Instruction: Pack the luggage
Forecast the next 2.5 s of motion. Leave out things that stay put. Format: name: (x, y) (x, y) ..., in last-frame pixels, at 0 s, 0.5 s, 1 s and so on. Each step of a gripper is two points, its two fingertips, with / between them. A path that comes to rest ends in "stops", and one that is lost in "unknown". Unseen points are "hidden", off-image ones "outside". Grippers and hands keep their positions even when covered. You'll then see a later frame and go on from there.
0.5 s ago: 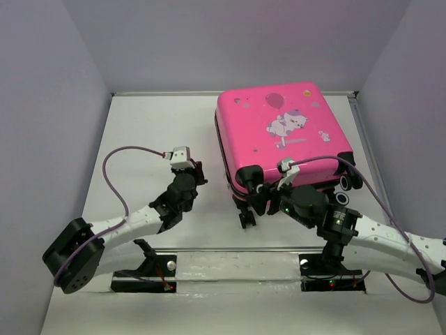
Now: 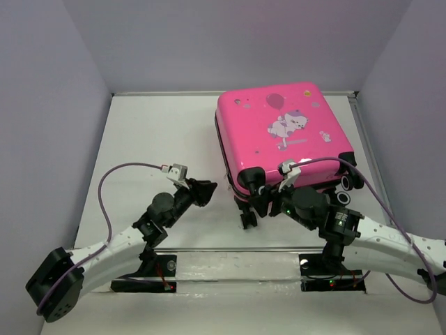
pink suitcase with cartoon print: (284, 144) (286, 144) (288, 143) (287, 141) (275, 139) (263, 138)
robot's left gripper: (208, 180)/(216, 182) (226, 187)/(234, 193) (237, 188)/(237, 188) (231, 175)/(231, 175) (173, 150)/(193, 147) (162, 160)/(181, 158)
robot's right gripper: (249, 196)/(261, 190) (257, 197)/(269, 190) (259, 195)/(271, 189) (257, 195)/(269, 189) (208, 187)/(221, 180) (233, 181)/(252, 165)

